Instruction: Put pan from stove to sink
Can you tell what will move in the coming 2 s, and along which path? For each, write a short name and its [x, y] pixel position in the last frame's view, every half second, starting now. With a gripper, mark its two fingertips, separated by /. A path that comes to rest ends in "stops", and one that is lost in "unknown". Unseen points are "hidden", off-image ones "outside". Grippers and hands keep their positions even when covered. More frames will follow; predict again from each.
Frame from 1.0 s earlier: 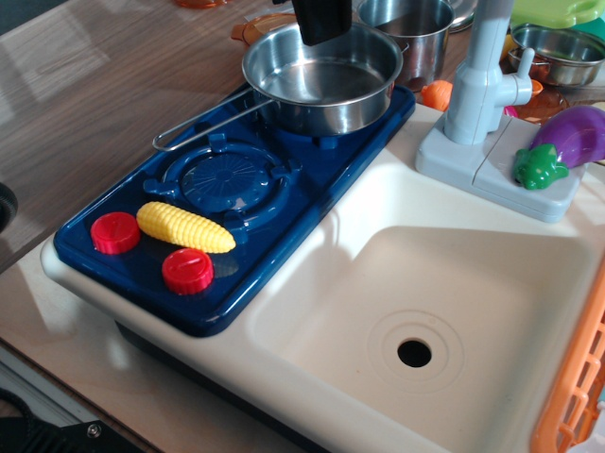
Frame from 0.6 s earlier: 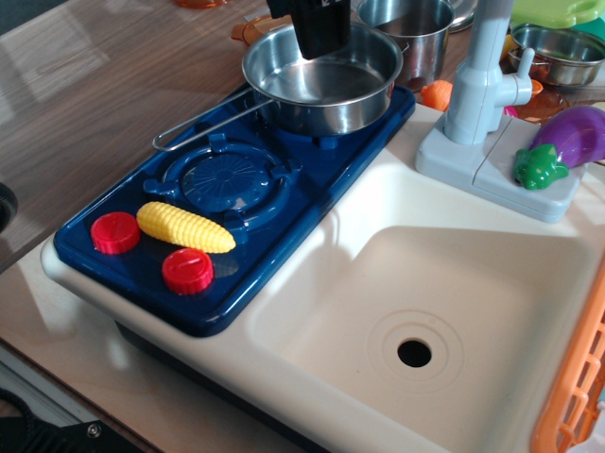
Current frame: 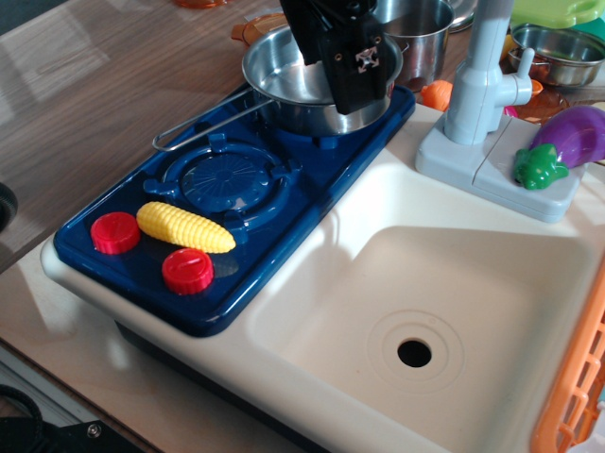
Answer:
steel pan with wire handle: [319, 81] [319, 81] [316, 82] [288, 87] [262, 97]
black robot gripper: [362, 107]/[320, 61] [361, 137]/[323, 94] [340, 138]/[330, 121] [336, 146]/[324, 131] [345, 158]/[328, 142]

